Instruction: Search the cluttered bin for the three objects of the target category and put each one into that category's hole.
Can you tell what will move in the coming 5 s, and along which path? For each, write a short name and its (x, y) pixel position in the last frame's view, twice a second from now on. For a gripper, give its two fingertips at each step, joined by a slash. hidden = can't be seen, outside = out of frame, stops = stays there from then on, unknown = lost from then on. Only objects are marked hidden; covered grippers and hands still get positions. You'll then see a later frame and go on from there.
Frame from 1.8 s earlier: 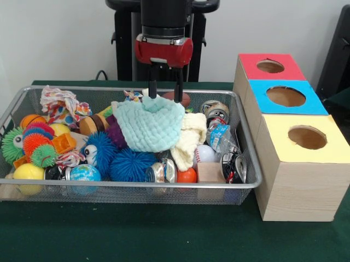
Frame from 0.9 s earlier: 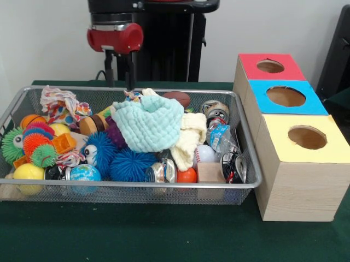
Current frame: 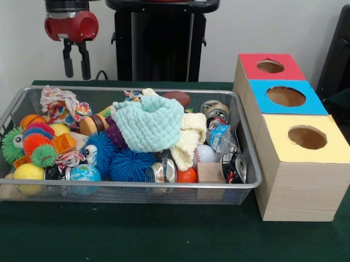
yellow tennis ball: (58, 135) (58, 135) (58, 135) (58, 135) (57, 135) (56, 135) (55, 136) (53, 135) (50, 134) (52, 134) (53, 135)
gripper: (82, 78)/(68, 76) (69, 87)/(54, 84) (67, 108)/(51, 104) (65, 124)/(50, 120) (67, 129)/(52, 125) (64, 135)/(50, 131) (63, 136)/(49, 132) (62, 135)/(48, 131) (59, 129)/(45, 125) (64, 131)/(49, 127) (66, 133)/(51, 129)

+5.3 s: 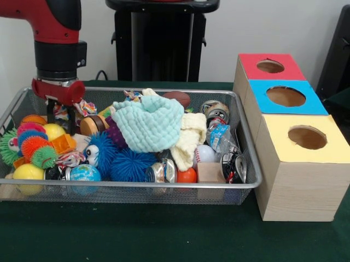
yellow tennis ball: (53, 136) (50, 138) (37, 144) (36, 145) (35, 146) (39, 144) (47, 144) (42, 138) (39, 121) (56, 105) (74, 103)
orange toy brick: (46, 152) (44, 153) (32, 146) (28, 142) (24, 139) (23, 137) (26, 134) (15, 134) (21, 145) (22, 147) (22, 147)
multicolored spiky caterpillar toy: (37, 145) (33, 145) (11, 141) (5, 141) (2, 138) (3, 138) (4, 140) (2, 146) (4, 163) (5, 166) (5, 166)
green spiky ball with eyes: (14, 147) (13, 148) (22, 156) (23, 156) (25, 156) (28, 157) (33, 158) (35, 156) (37, 148) (37, 145) (37, 145)
yellow smiley ball: (29, 179) (27, 179) (16, 174) (15, 172) (14, 171) (14, 170) (15, 169) (14, 169) (27, 177) (31, 179) (31, 179)
gripper: (66, 134)/(51, 129) (61, 136)/(47, 131) (50, 143)/(36, 139) (48, 145)/(34, 141) (45, 145)/(37, 143) (50, 144)/(41, 142) (59, 143)/(50, 141) (55, 137)/(46, 135) (52, 119)/(43, 116) (71, 100)/(61, 98) (90, 96)/(81, 95)

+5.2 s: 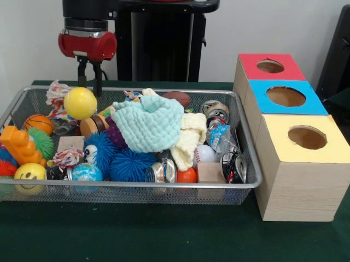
mint green cloth: (149, 123) (149, 123) (149, 123) (149, 123) (149, 123) (149, 123) (151, 122) (164, 118) (168, 115) (182, 115) (172, 115)
yellow tennis ball: (80, 103) (58, 139) (44, 139) stops
gripper: (91, 94)/(83, 93) (79, 88)/(79, 88) (75, 82)/(75, 82) (75, 84)/(75, 84) (73, 104)/(73, 104) (103, 133)/(103, 133) (144, 131)/(144, 131) (180, 122)/(180, 122) (208, 122)/(190, 120) (225, 119)/(206, 117) (196, 125)/(178, 120)

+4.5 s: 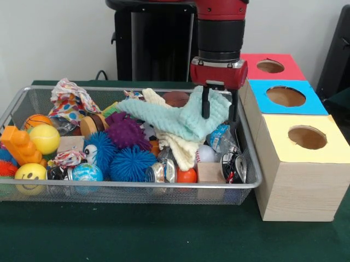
mint green cloth: (182, 115) (172, 115) (166, 114) (167, 114) (169, 114) (176, 115) (177, 115) (176, 117) (177, 117) (175, 117) (173, 115)
gripper: (225, 119)/(206, 117) (196, 125)/(178, 120) (175, 122)/(157, 116) (165, 127)/(147, 120) (149, 136)/(131, 129) (138, 146)/(121, 141) (164, 144)/(146, 141) (224, 127)/(203, 125) (228, 124)/(207, 123) (203, 127)/(185, 124) (201, 126)/(183, 121)

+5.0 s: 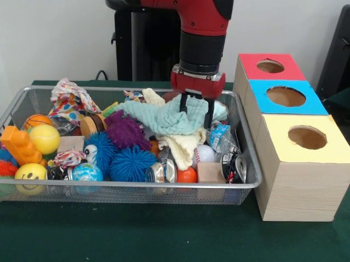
mint green cloth: (173, 115) (167, 116) (158, 122) (148, 134) (140, 149) (140, 149) (140, 148) (135, 135) (101, 104) (63, 73) (78, 70)
cream cloth: (177, 132) (174, 132) (165, 137) (149, 150) (129, 163) (128, 163) (128, 163) (125, 154) (93, 129) (56, 102) (68, 101)
yellow tennis ball: (44, 139) (44, 139) (44, 139) (41, 138) (36, 134) stops
orange toy brick: (22, 147) (22, 147) (22, 147) (24, 148) (28, 148) (28, 148) (29, 148) (35, 149) (40, 150) stops
multicolored spiky caterpillar toy: (5, 166) (5, 166) (5, 166) (5, 164) (5, 158) (5, 158) (5, 158) (6, 159) stops
crushed gold and silver can: (161, 175) (161, 175) (154, 173) (132, 168) (103, 163) (102, 163) (102, 163) (98, 163) (87, 163) (75, 162) (75, 162)
purple spiky ball: (125, 132) (125, 132) (118, 132) (106, 133) (95, 133) (95, 133) (95, 132) (91, 129) (81, 128) (70, 130) (68, 131)
green spiky ball with eyes: (38, 148) (38, 148) (38, 148) (36, 148) (31, 148) stops
yellow smiley ball: (31, 179) (31, 179) (31, 179) (27, 178) (19, 177) (19, 177) (19, 177) (21, 178) (24, 178) stops
blue spiky ball: (132, 168) (132, 168) (129, 169) (119, 175) (108, 185) (108, 185) (108, 185) (111, 182) (114, 178) stops
gripper: (201, 125)/(182, 121) (195, 129)/(178, 125) (177, 137)/(159, 131) (154, 156)/(136, 148) (120, 172)/(112, 167) (116, 171)/(116, 170) (116, 170)/(116, 170) (117, 162)/(117, 162) (80, 116)/(80, 116) (29, 66)/(29, 66) (47, 63)/(47, 63)

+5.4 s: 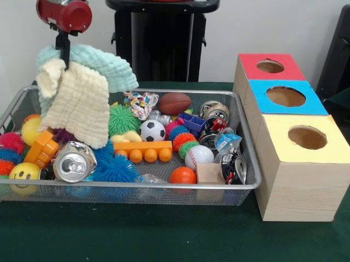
mint green cloth: (86, 72) (73, 68) (63, 74) (52, 91) (48, 98) stops
cream cloth: (74, 102) (62, 99) (55, 103) (49, 119) (46, 125) stops
gripper: (58, 66)/(57, 66) (49, 63)/(49, 63) (18, 58)/(18, 58) (18, 62)/(7, 56) (25, 64)/(13, 58) (52, 72)/(38, 67) (99, 85)/(83, 81) (137, 97)/(119, 94) (146, 109)/(132, 104) (121, 116)/(110, 110) (108, 121)/(100, 115)

